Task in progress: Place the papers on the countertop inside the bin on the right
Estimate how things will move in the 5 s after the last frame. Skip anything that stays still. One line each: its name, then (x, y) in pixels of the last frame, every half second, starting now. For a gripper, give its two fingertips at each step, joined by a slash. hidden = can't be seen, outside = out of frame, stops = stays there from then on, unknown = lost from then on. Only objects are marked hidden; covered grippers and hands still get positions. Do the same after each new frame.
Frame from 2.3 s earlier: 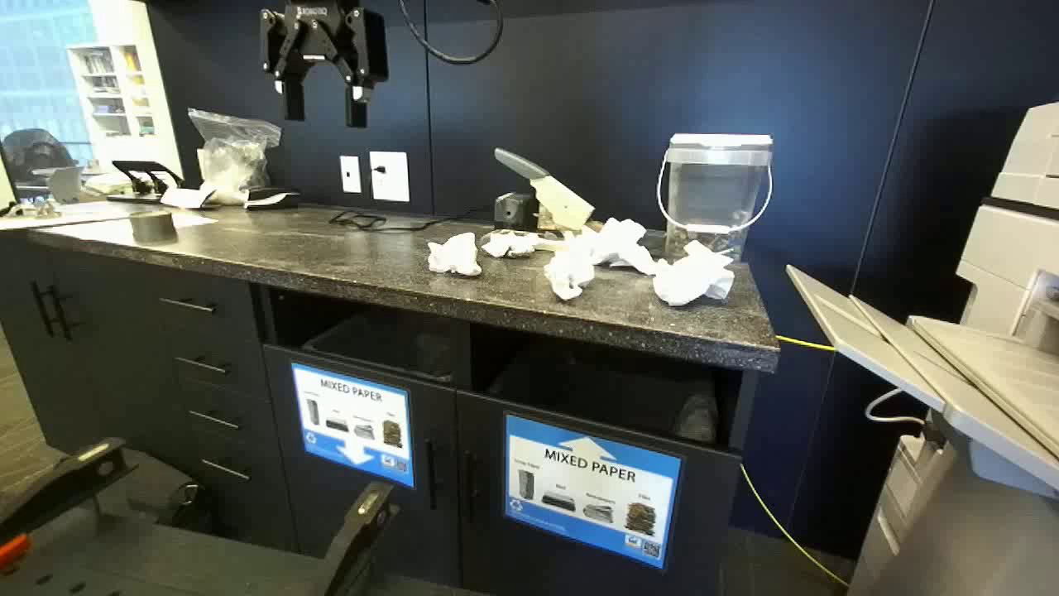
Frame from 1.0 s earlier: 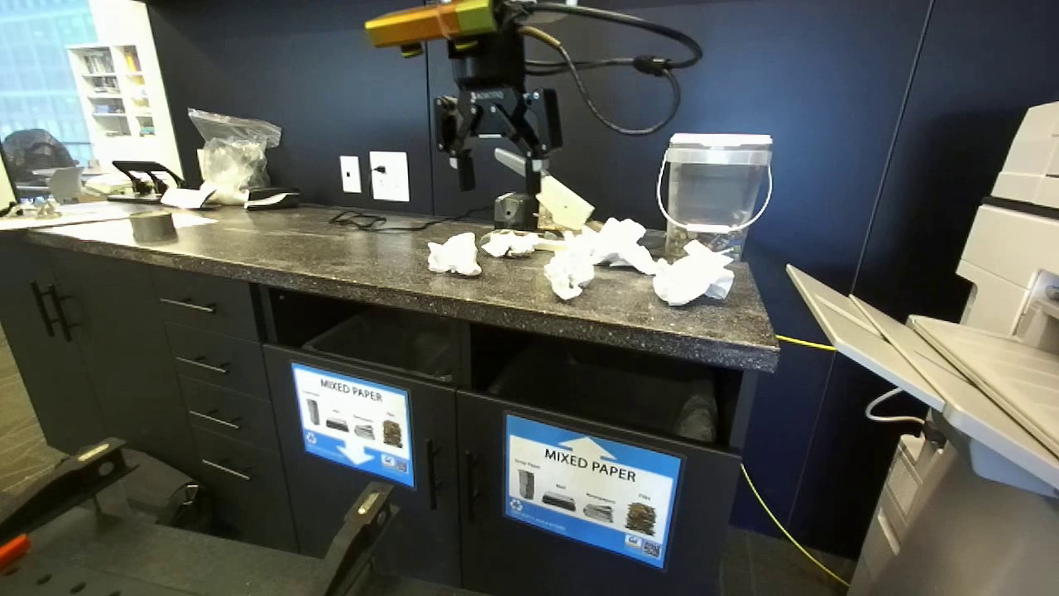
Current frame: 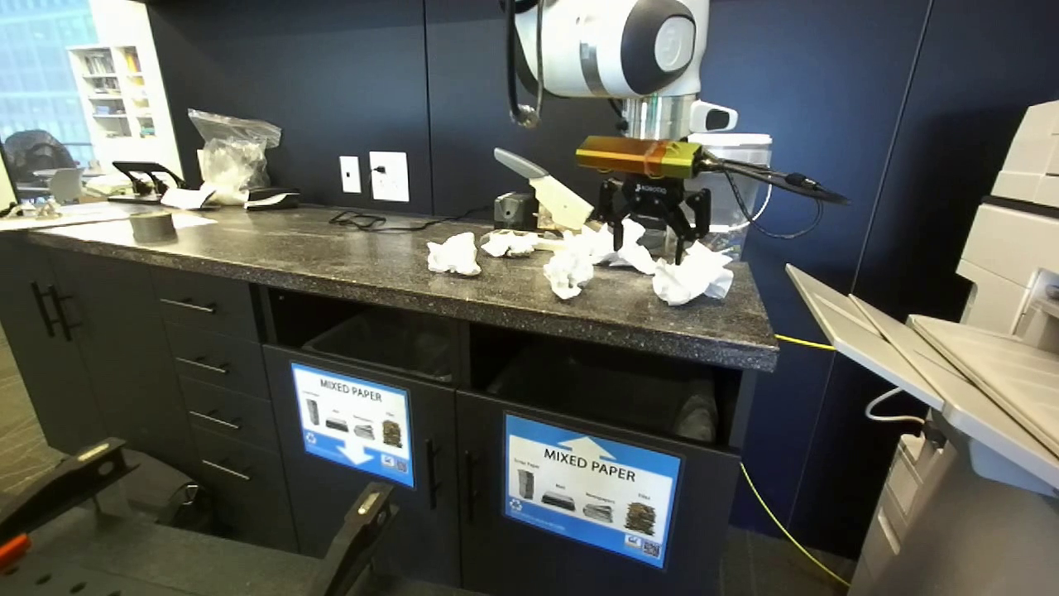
large crumpled white paper: (693, 275) (693, 275) (693, 276) (688, 277) (680, 279) (667, 282) (645, 282) (615, 276) (576, 285) (551, 306) hidden
gripper: (680, 262)/(622, 251) (705, 273)/(649, 261) (713, 283)/(658, 270) (714, 292)/(662, 280) (699, 297)/(675, 291) (680, 301)/(673, 299) (662, 301)/(655, 300) (635, 294)/(626, 293) (590, 298)/(582, 297) (541, 332)/(532, 330) (505, 352)/(497, 349)

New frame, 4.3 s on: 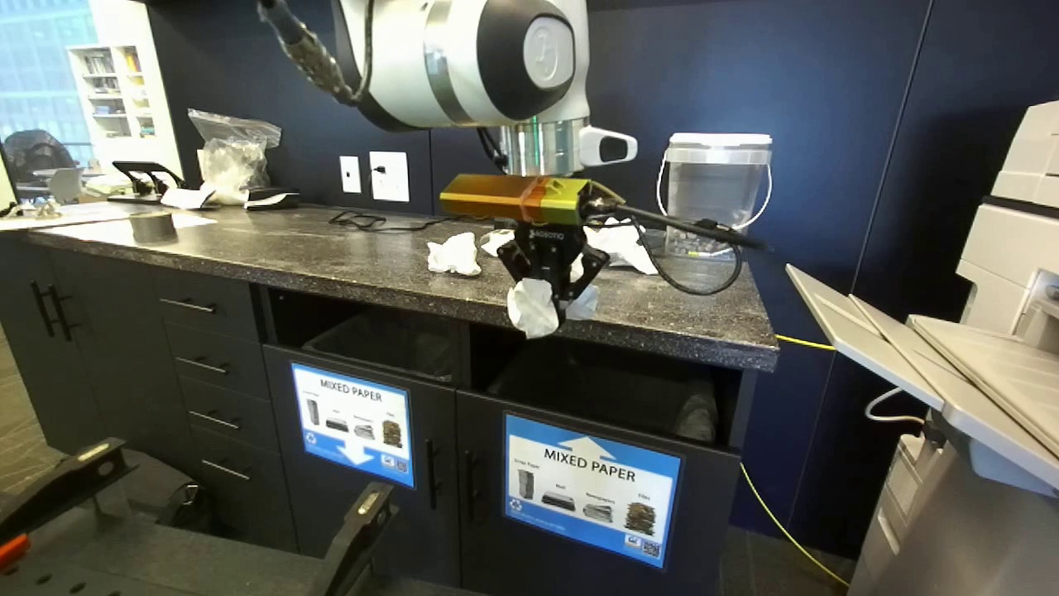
gripper: (560, 322)/(551, 321) (510, 341)/(501, 339) (516, 394)/(507, 393) (557, 408)/(549, 406) (568, 392)/(560, 390) (578, 392)/(571, 389) (581, 386)/(574, 383) (582, 386)/(576, 384) (595, 395)/(566, 381) (607, 399)/(562, 381) (612, 401)/(563, 387)

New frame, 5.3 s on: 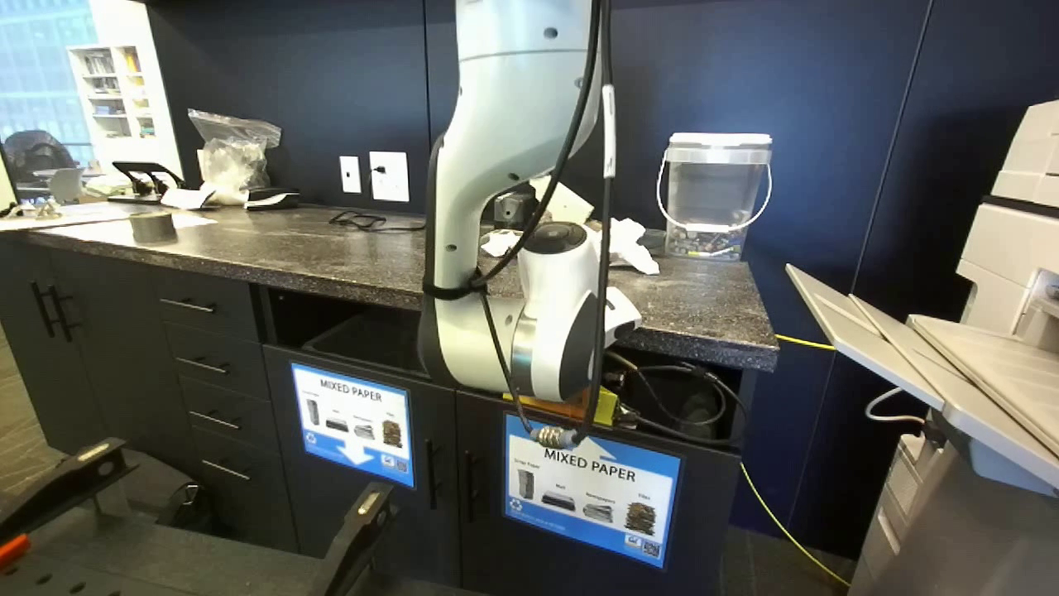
gripper: (607, 410)/(554, 398) (619, 400)/(556, 394) (618, 290)/(555, 291) (620, 214)/(562, 215) (601, 220)/(547, 218) (584, 240)/(532, 238) (573, 262)/(522, 261) (584, 262)/(536, 267) (583, 269)/(535, 273) (584, 275)/(536, 279) (585, 287)/(540, 290)

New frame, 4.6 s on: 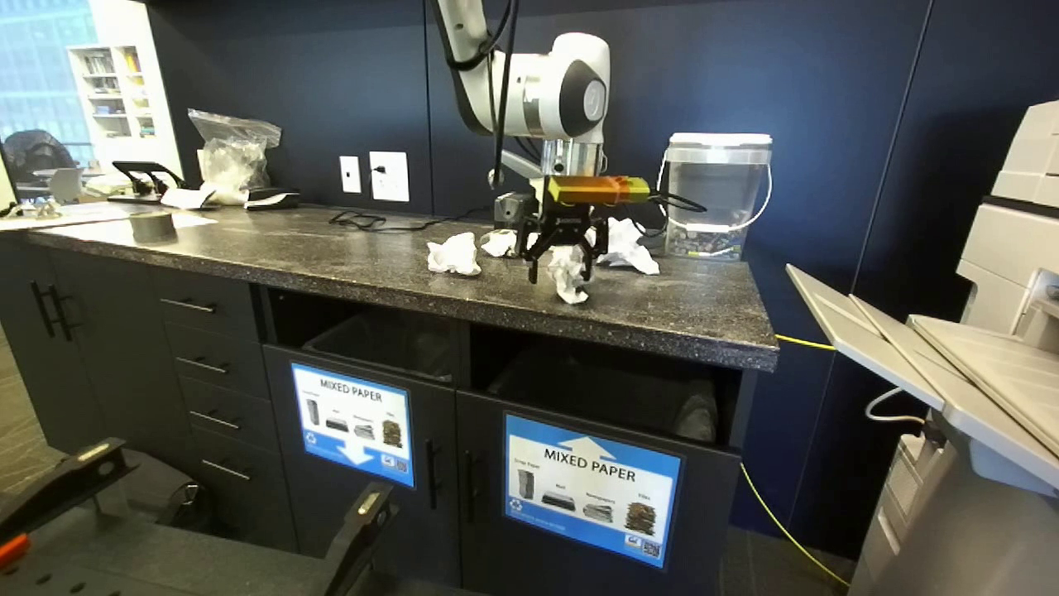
elongated crumpled white paper: (569, 272) (574, 272) (578, 273) (580, 274) (585, 279) (593, 291) (586, 307) (570, 336) (549, 376) (534, 409) hidden
gripper: (585, 279)/(537, 282) (583, 288)/(544, 291) (577, 291)/(565, 292) (575, 291)/(569, 292) (580, 297)/(574, 298) (588, 307)/(581, 308) (583, 317)/(575, 317) (560, 354)/(552, 354) (542, 379)/(535, 378) (529, 423)/(522, 421) (560, 409)/(553, 407)

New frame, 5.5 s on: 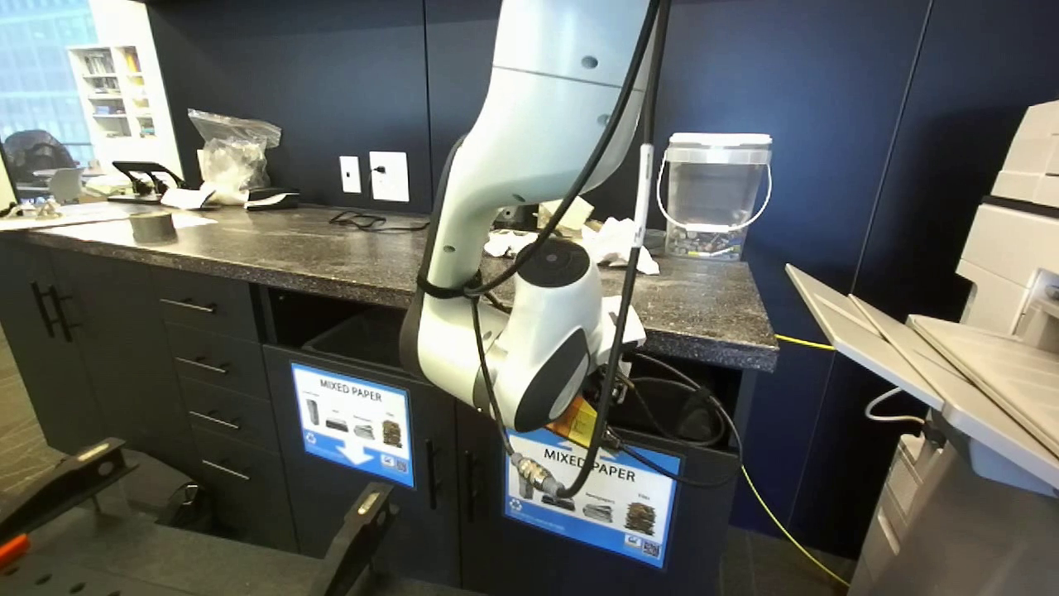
gripper: (582, 400)/(576, 397) (591, 397)/(585, 394) (592, 389)/(586, 386) (592, 397)/(586, 393) (598, 396)/(583, 386) (609, 402)/(569, 381) (622, 397)/(574, 382) (610, 398)/(557, 391) (610, 402)/(550, 399) (580, 334)/(519, 334) (527, 256)/(471, 254)

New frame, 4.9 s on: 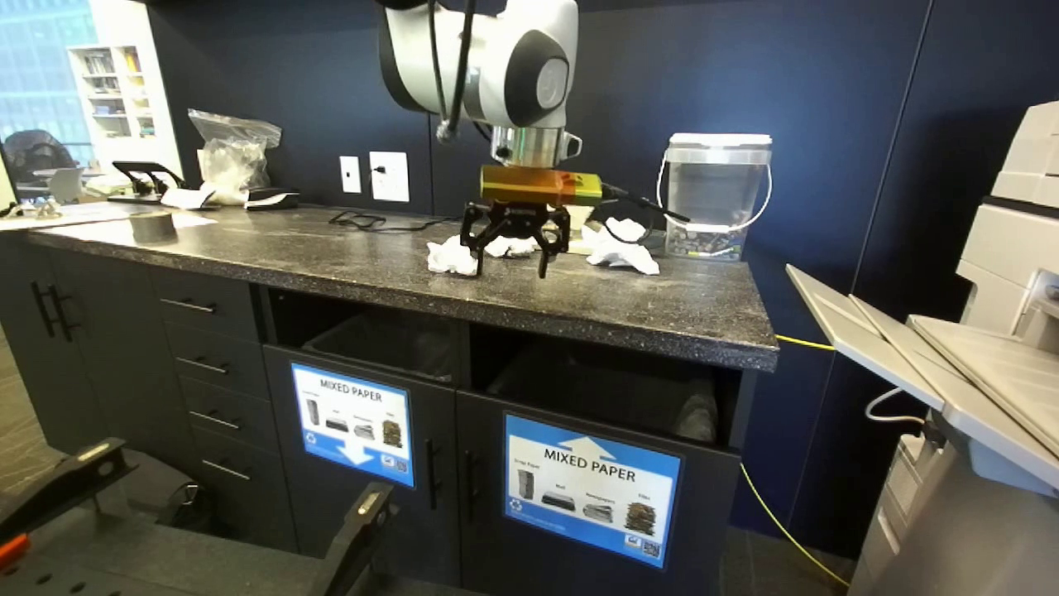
small crumpled white paper: (453, 255) (453, 255) (453, 255) (453, 255) (453, 255) (453, 255) (453, 255) (457, 255) (460, 254) (476, 257) (500, 264)
gripper: (540, 274)/(482, 272) (493, 223)/(440, 219) (459, 208)/(408, 205) (460, 219)/(415, 224) (478, 232)/(436, 242) (484, 242)/(443, 253) (484, 250)/(443, 261) (480, 256)/(447, 265) (470, 261)/(459, 264) (473, 264)/(467, 266) (500, 268)/(494, 270)

